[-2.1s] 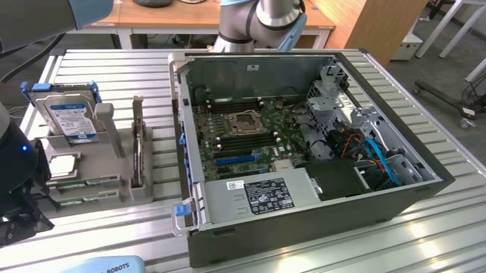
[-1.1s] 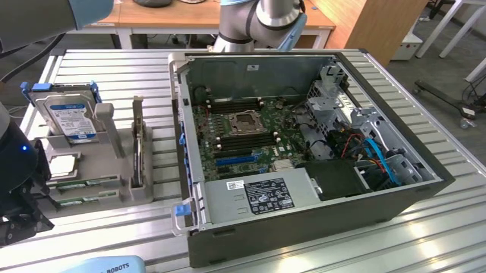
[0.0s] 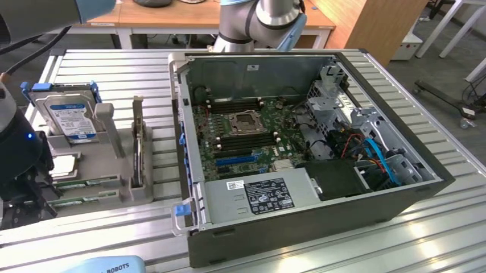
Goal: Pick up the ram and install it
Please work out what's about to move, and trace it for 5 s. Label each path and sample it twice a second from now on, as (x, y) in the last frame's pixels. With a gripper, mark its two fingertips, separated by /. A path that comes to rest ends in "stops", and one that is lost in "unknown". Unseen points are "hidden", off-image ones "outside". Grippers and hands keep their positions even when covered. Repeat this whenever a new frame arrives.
gripper: (52, 201)/(48, 218) (55, 192)/(51, 208) (57, 184)/(53, 199) (59, 177)/(55, 192) (60, 172)/(57, 186) (61, 169)/(58, 183) (61, 168)/(58, 182) (63, 163)/(60, 177) (63, 163)/(60, 177) (64, 166)/(61, 179) (66, 168)/(63, 181)

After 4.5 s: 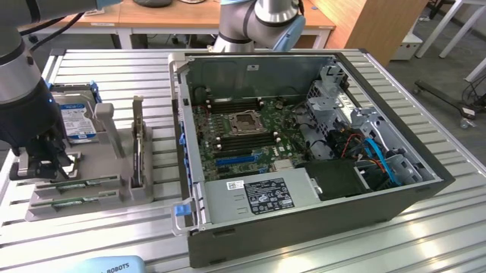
gripper: (64, 166)/(61, 179) (66, 168)/(63, 181) (68, 171)/(65, 184) (69, 173)/(67, 186) (71, 175)/(68, 188) (71, 176)/(69, 189) (71, 177)/(68, 191) (71, 178)/(69, 191) (73, 180)/(70, 193) stops

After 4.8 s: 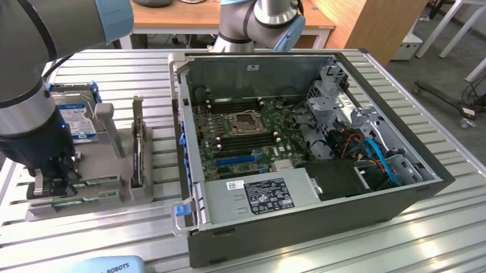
gripper: (73, 181)/(70, 194) (73, 182)/(70, 195) (74, 184)/(71, 197) (75, 185)/(72, 198) (75, 187)/(73, 200) (76, 189)/(74, 202) (77, 189)/(74, 202) (79, 189)/(76, 202) (83, 189)/(80, 202) (86, 188)/(84, 201) (88, 188)/(86, 201)

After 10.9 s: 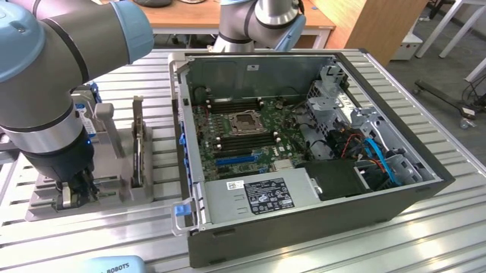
green RAM stick: (74, 201) (74, 201) (74, 200) (74, 200) (74, 200) (74, 199) (73, 199) (70, 195) (67, 191) (64, 187) (61, 183)
gripper: (91, 194)/(90, 200) (91, 194)/(90, 200) (91, 197)/(91, 198) (91, 197)/(91, 198) (91, 197)/(91, 198) (91, 197)/(91, 197) (90, 195)/(90, 196) (88, 192)/(88, 192) (86, 188)/(85, 188) (83, 183)/(83, 184) (80, 178)/(80, 179)

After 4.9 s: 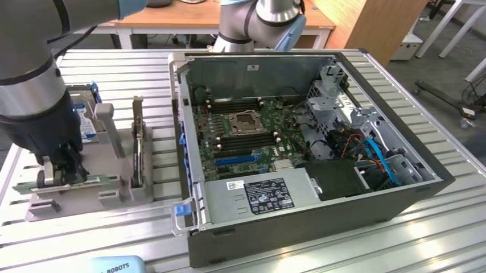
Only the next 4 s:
green RAM stick: (62, 184) (58, 179) (54, 175) (51, 170) (48, 166) (45, 162) (43, 158) (39, 154) (36, 149)
gripper: (81, 179)/(80, 180) (77, 174)/(77, 175) (74, 169)/(74, 170) (71, 164)/(71, 165) (69, 160)/(69, 161) (66, 156)/(66, 157) (64, 152)/(64, 153) (61, 147)/(61, 148) (58, 142)/(58, 143)

